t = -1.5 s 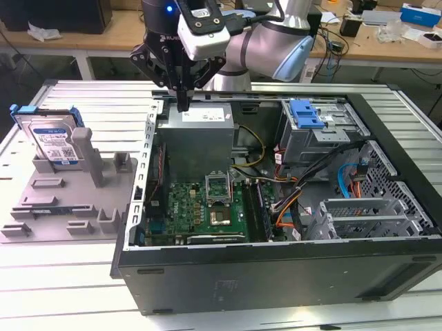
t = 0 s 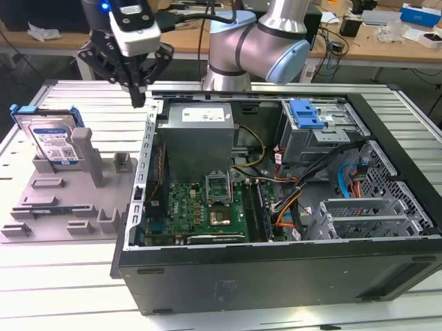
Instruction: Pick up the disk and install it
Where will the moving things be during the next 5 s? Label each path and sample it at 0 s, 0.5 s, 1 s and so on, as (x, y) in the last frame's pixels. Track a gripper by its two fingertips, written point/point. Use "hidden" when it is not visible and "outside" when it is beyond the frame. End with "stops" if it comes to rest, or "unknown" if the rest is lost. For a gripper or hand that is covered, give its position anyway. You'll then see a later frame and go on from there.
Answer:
gripper: (141, 104)/(140, 104) (130, 102)/(129, 102) (115, 99)/(114, 99) (103, 97)/(102, 97) (89, 93)/(89, 93) (79, 91)/(79, 91) (71, 88)/(70, 88) stops

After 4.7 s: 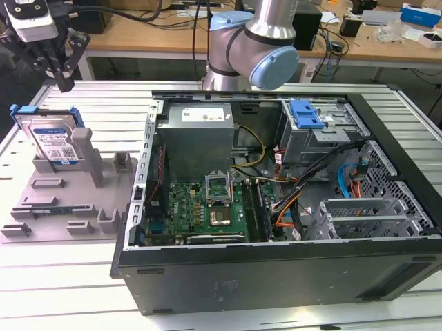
gripper: (68, 88)/(67, 88) (67, 89)/(67, 89) (67, 89)/(66, 89) (66, 90)/(66, 90) (69, 90)/(61, 92) (75, 88)/(52, 94) (75, 87)/(52, 94) (74, 87)/(52, 95) (72, 88)/(52, 97) (72, 88)/(53, 98) (71, 89)/(54, 100)

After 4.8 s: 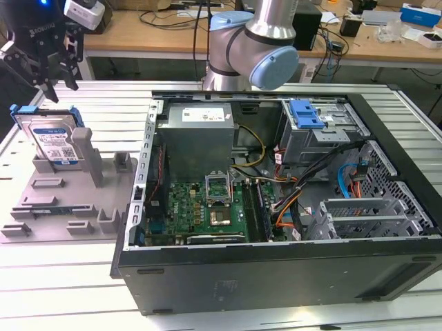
gripper: (72, 88)/(54, 99) (71, 90)/(55, 101) (72, 91)/(58, 102) (73, 91)/(60, 103) (73, 91)/(62, 103) (73, 91)/(63, 103) (75, 90)/(64, 102) (74, 88)/(65, 100) (68, 88)/(58, 99) (57, 88)/(47, 100) (48, 89)/(38, 101)

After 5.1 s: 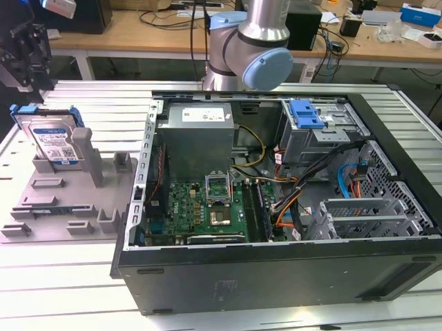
gripper: (47, 90)/(37, 101) (42, 91)/(32, 102) (36, 94)/(27, 105) (35, 96)/(26, 108) (35, 99)/(26, 111) (33, 102)/(25, 114) (33, 104)/(24, 116) (34, 105)/(25, 117) (35, 107)/(27, 119) (36, 108)/(28, 121) (38, 111)/(29, 123)

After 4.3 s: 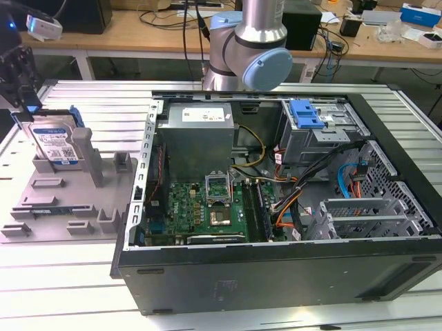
gripper: (36, 108)/(28, 120) (37, 110)/(29, 122) (38, 112)/(30, 124) (39, 113)/(31, 125) (40, 113)/(32, 126) (41, 115)/(33, 127) (41, 116)/(33, 128) (41, 117)/(33, 129) stops

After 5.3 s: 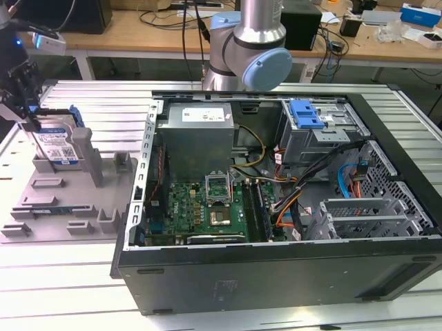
hard disk in blue caddy: (52, 138) (52, 138) (52, 138) (52, 139) (54, 136) (54, 135) (53, 132) (50, 126) (47, 119) (43, 112) (36, 97)
gripper: (40, 120)/(34, 129) (40, 121)/(34, 130) (39, 121)/(34, 130) (39, 121)/(34, 130) (41, 119)/(35, 128) (41, 119)/(36, 128) (39, 117)/(34, 126) (38, 114)/(33, 123) (33, 106)/(28, 115) (25, 90)/(19, 99) (15, 72)/(9, 81)

